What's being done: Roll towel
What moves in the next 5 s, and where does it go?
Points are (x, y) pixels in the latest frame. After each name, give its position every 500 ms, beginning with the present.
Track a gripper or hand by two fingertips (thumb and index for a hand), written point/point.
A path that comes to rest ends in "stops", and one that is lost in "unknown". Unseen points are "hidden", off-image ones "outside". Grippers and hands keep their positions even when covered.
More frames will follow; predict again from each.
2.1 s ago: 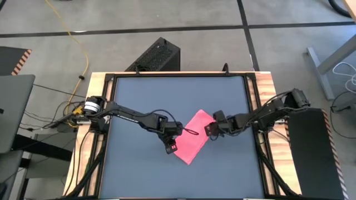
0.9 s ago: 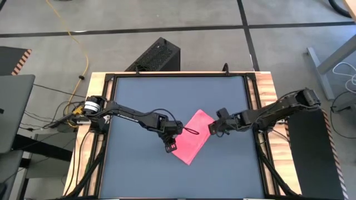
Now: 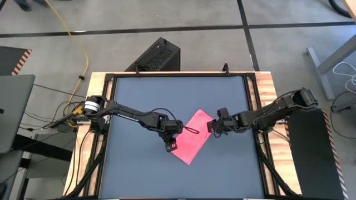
pink towel: (194, 137) (194, 137) (194, 136) (195, 134) (195, 133) (199, 131) stops
robot's right gripper: (209, 123)/(214, 122) (210, 122)/(214, 121) (209, 126)/(214, 125) (207, 119)/(212, 117) (202, 119)/(207, 118) (207, 121)/(211, 119) (204, 115)/(208, 113) (207, 115)/(210, 114) (215, 121)/(215, 121) (219, 117)/(219, 117) (220, 118)/(220, 118)

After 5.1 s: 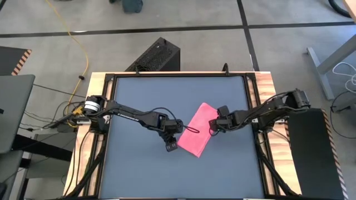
pink towel: (200, 129) (196, 130) (192, 130) stops
robot's left gripper: (173, 137)/(175, 142) (172, 137)/(174, 142) (172, 137)/(174, 142) (172, 136)/(173, 142) (175, 136)/(177, 141) (176, 139)/(176, 144) (170, 141)/(167, 147) (157, 141)/(156, 145) (159, 146)/(158, 153) (160, 151)/(158, 157) (164, 149)/(162, 156)
robot's right gripper: (219, 117)/(219, 117) (207, 113)/(208, 112) (197, 113)/(197, 113) (199, 112)/(200, 112) (200, 116)/(205, 113) (203, 119)/(208, 114) (202, 136)/(204, 130) (198, 151)/(200, 144) (201, 151)/(204, 143) (202, 152)/(203, 143) (203, 158)/(205, 149)

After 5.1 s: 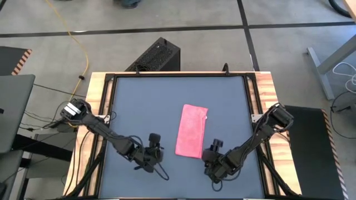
robot's left gripper: (165, 149)/(163, 155) (167, 157)/(166, 162) (173, 158)/(173, 160) stops
robot's right gripper: (203, 158)/(206, 149) (202, 158)/(208, 152) (201, 160)/(207, 156) (195, 154)/(200, 151) (199, 157)/(205, 156) (199, 157)/(205, 155) (195, 157)/(201, 157) stops

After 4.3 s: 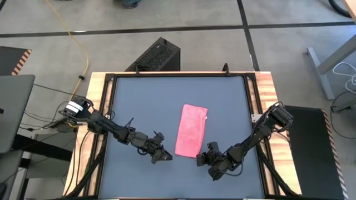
robot's left gripper: (172, 157)/(172, 159) (172, 157)/(172, 159) (172, 157)/(172, 159) (172, 157)/(172, 159) (172, 156)/(172, 158) (173, 155)/(173, 157) (170, 149)/(174, 149) (170, 149)/(173, 149) (172, 148)/(176, 148) (177, 153)/(182, 152) (177, 153)/(179, 153)

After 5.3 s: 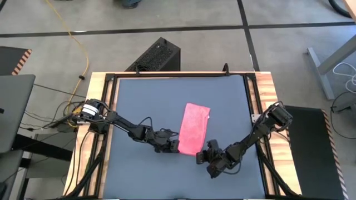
robot's right gripper: (197, 154)/(198, 154) (198, 155)/(199, 155) (198, 155)/(199, 155) (197, 155)/(199, 155) (197, 155)/(199, 155) (199, 158)/(200, 157) (199, 158)/(199, 158) (200, 159)/(200, 159) stops

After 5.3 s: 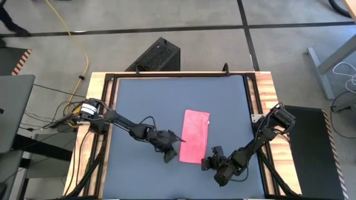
human hand on the left: outside outside outside outside outside outside outside (202, 25)/(198, 28) (272, 48)/(269, 52) (306, 82)/(301, 86) outside
human hand on the right: outside outside outside outside outside outside outside (251, 2)/(255, 3) outside (340, 70)/(346, 73) outside
robot's left gripper: (177, 155)/(177, 155) (181, 151)/(181, 151) (181, 160)/(181, 160) (183, 158)/(183, 158) (181, 156)/(181, 156) (181, 162)/(181, 162) (179, 163)/(179, 163) (179, 163)/(179, 163) (181, 161)/(181, 161) (184, 155)/(184, 155) (168, 155)/(168, 155)
robot's right gripper: (201, 161)/(202, 161) (201, 161)/(202, 161) (201, 161)/(202, 161) (201, 161)/(201, 161) (200, 161)/(201, 161) (200, 162)/(201, 162) (207, 159)/(207, 159) (209, 159)/(211, 158) (206, 157)/(212, 156) (208, 152)/(213, 149) (213, 158)/(216, 157)

